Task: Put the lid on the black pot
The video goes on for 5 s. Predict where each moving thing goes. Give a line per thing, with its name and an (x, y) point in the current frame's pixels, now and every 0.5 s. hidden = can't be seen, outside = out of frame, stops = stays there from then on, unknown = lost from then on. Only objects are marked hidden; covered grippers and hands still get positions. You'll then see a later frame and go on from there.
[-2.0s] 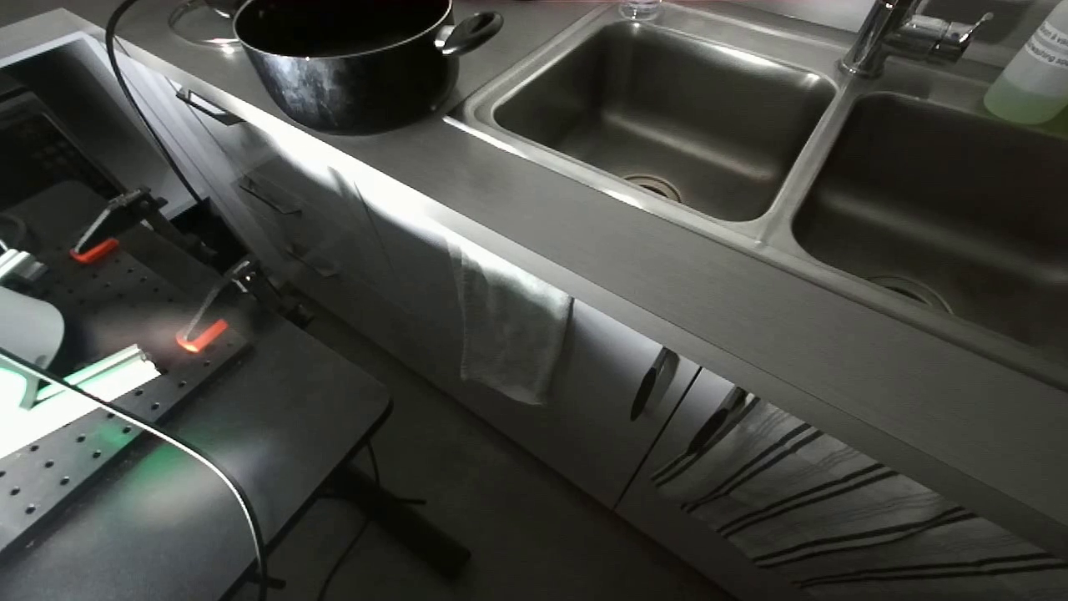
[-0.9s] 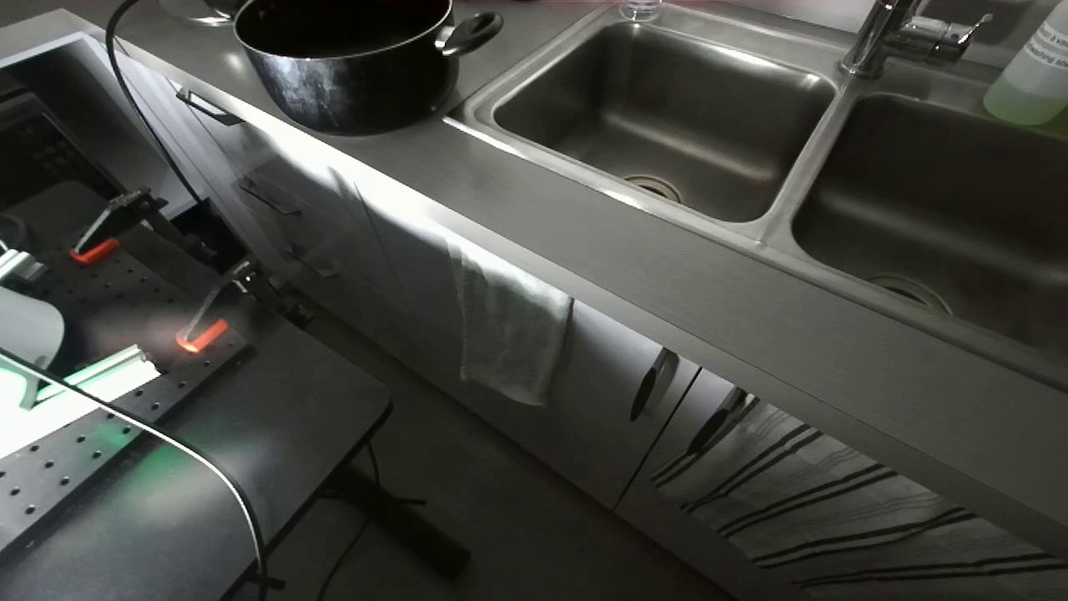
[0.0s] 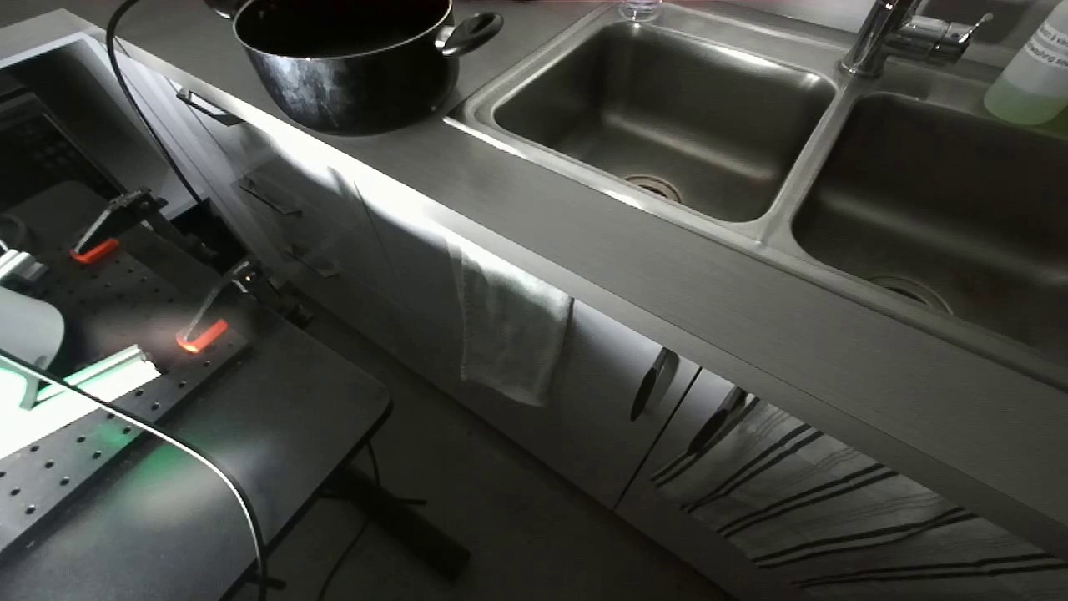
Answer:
glass pot lid: hidden hidden hidden hidden hidden hidden hidden (306, 1) (319, 3) (330, 7) (334, 8)

